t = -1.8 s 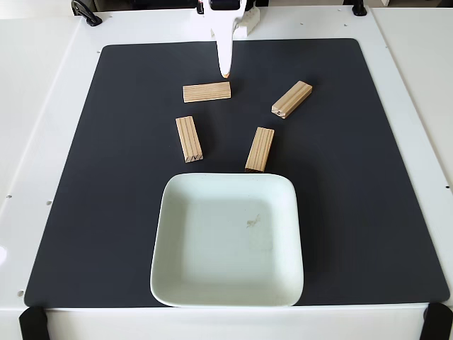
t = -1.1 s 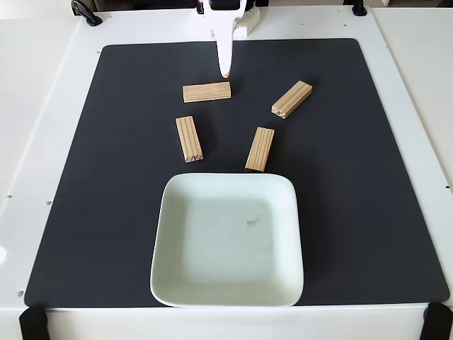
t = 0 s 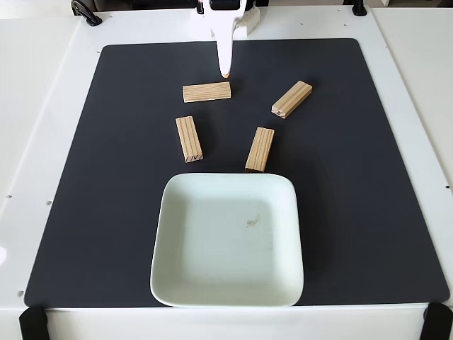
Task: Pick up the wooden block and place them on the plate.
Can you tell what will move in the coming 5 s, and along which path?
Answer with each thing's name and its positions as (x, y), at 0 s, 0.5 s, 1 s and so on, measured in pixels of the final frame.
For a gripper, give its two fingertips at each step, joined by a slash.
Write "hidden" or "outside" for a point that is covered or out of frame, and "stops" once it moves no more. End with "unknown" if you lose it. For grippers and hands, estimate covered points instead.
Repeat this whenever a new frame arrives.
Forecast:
gripper: (226, 80)/(226, 80) (226, 80)/(226, 80) (226, 80)/(226, 80) (226, 80)/(226, 80) (226, 80)/(226, 80) (224, 80)/(224, 80) (237, 48)/(237, 48) (244, 39)/(244, 39) (246, 84)/(247, 84) (230, 103)/(243, 105) (167, 98)/(170, 103)

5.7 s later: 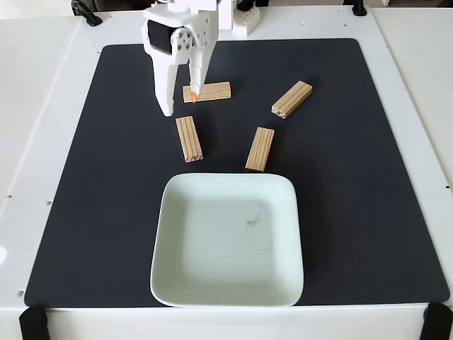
wooden block: (189, 139) (189, 139) (189, 139) (189, 139) (198, 137) (204, 75) (210, 12) (214, 50) (240, 179) (226, 229) (216, 253)
gripper: (194, 105)/(173, 115) (198, 105)/(157, 118) (206, 126)/(165, 136) (206, 139)/(172, 147) (205, 138)/(195, 141) (204, 106)/(193, 109) (213, 17)/(207, 14) (218, 41)/(217, 39) (243, 184)/(245, 188) (233, 232)/(233, 237) (217, 235)/(211, 257)

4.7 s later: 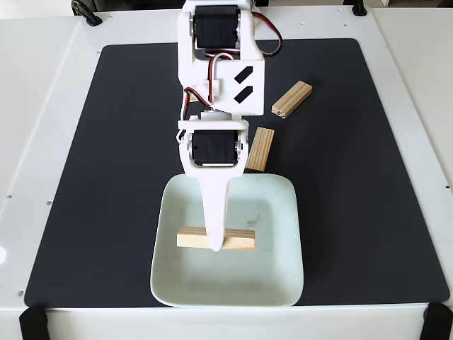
wooden block: (216, 239) (217, 257) stops
wooden block: (292, 99) (292, 99) (292, 99) (292, 99) (292, 99) (292, 99) (292, 99) (292, 99) (287, 95) (303, 76) (271, 132)
gripper: (222, 234)/(221, 239) (215, 227)/(207, 254) (266, 111)/(266, 111) (275, 70)/(275, 70) (269, 68)/(271, 68) (270, 75)/(292, 85) (272, 100)/(293, 110) (277, 106)/(296, 115) (277, 107)/(286, 111) (288, 87)/(297, 89) (275, 114)/(280, 117)

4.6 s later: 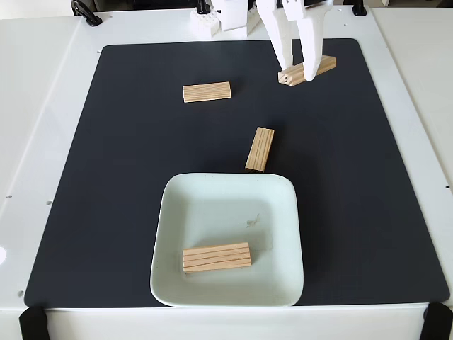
wooden block: (306, 71) (262, 147) (238, 209) (225, 231) (227, 244) (230, 249) stops
gripper: (291, 80)/(300, 81) (262, 135)/(265, 139) (225, 209)/(224, 215) (215, 231)/(213, 236) (214, 210)/(206, 240) (230, 140)/(234, 152) (231, 103)/(231, 103) (247, 134)/(248, 134) (250, 151)/(275, 158) (250, 153)/(270, 158) (249, 152)/(259, 154)

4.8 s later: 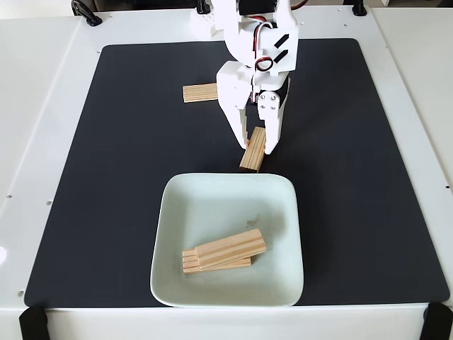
wooden block: (256, 150) (253, 160) (251, 169) (221, 199) (222, 200) (225, 237) (229, 273) stops
gripper: (249, 152)/(259, 155) (261, 132)/(271, 134) (247, 162)/(253, 165) (222, 191)/(222, 194) (221, 192)/(223, 196) (222, 198)/(225, 211) (224, 135)/(228, 143) (209, 87)/(212, 99) (200, 65)/(202, 79) (195, 63)/(195, 64) (197, 78)/(201, 99)

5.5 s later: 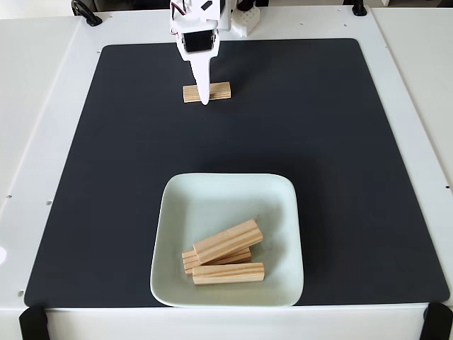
wooden block: (207, 92) (206, 89) (208, 92) (209, 112) (206, 172) (221, 195) (219, 215) stops
gripper: (199, 87)/(202, 105) (200, 92)/(202, 103) (198, 90)/(199, 95) (200, 115)/(198, 120) (198, 175)/(196, 182) (214, 186)/(213, 192) (201, 182)/(192, 209) (213, 100)/(212, 101) (225, 68)/(225, 67) (225, 73)/(225, 73) (225, 81)/(225, 80)

